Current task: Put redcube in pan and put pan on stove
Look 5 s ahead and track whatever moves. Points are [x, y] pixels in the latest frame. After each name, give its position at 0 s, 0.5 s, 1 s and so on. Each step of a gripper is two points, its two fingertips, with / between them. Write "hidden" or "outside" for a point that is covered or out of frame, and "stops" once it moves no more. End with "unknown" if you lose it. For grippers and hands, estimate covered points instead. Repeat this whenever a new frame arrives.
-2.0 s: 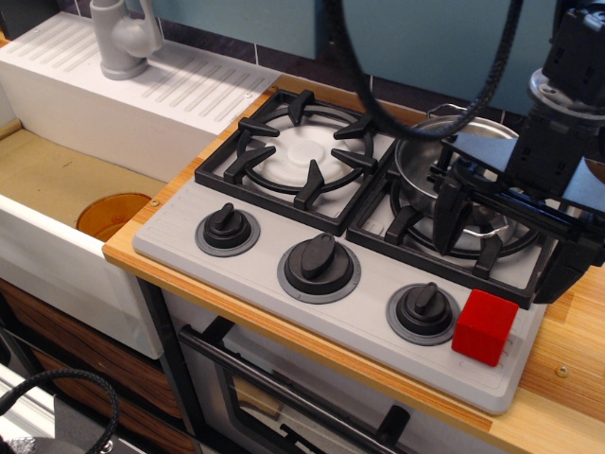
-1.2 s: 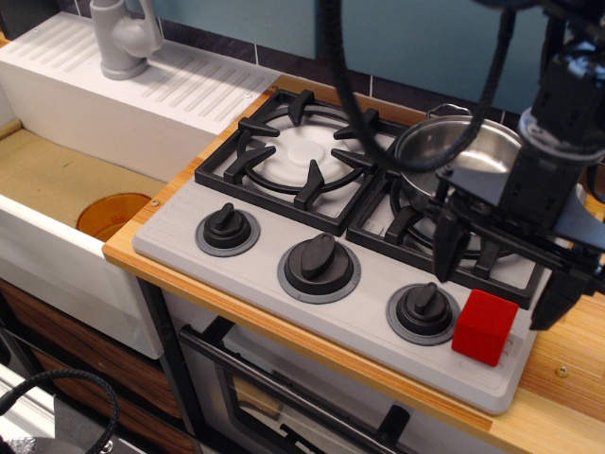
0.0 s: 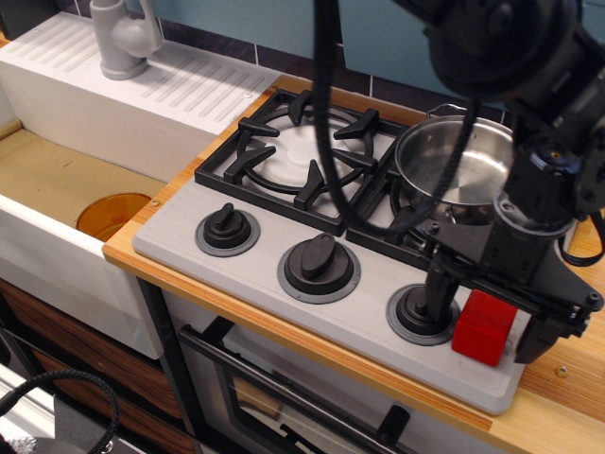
red cube: [485, 327] [498, 325] [501, 244] [498, 160] [482, 142] [474, 143] [473, 156] [473, 156] [473, 156] [473, 156] [474, 162]
black robot gripper: [435, 317]/[523, 361] [456, 327]/[524, 364] [459, 249]/[522, 283] [455, 165]/[515, 198] [445, 148]/[498, 178] [442, 138]/[502, 174] [445, 132]/[520, 180] [405, 85]/[471, 130] [384, 113]/[445, 155] [371, 153]/[431, 193] [376, 173]/[425, 203]

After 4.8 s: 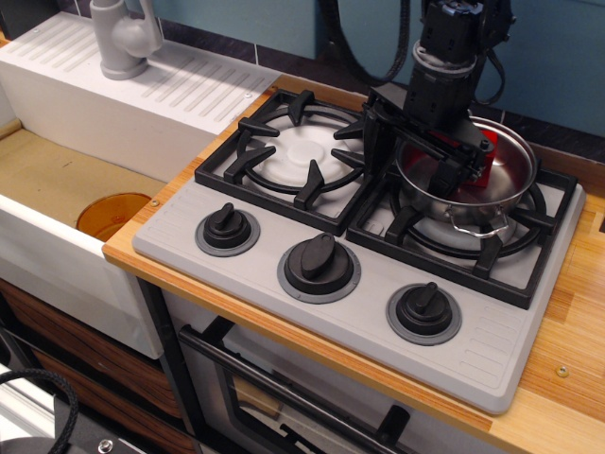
red cube: [473, 156] [476, 170] [477, 170] [474, 147] [472, 125] [409, 124] [360, 121] [331, 126] [321, 132] stops
silver two-handled pan: [465, 171] [462, 184] [458, 178] [452, 145] [446, 113] [382, 108] [332, 104] [304, 110] [294, 119] [295, 126] [295, 126]
black robot gripper: [372, 172]/[432, 208] [381, 175]/[414, 195] [384, 160]/[401, 172] [381, 121]/[398, 132] [378, 81]/[394, 93] [318, 78]/[333, 90] [273, 79]/[286, 91] [251, 86]/[265, 97] [243, 92]/[262, 108] [236, 87]/[267, 115] [222, 61]/[263, 97]

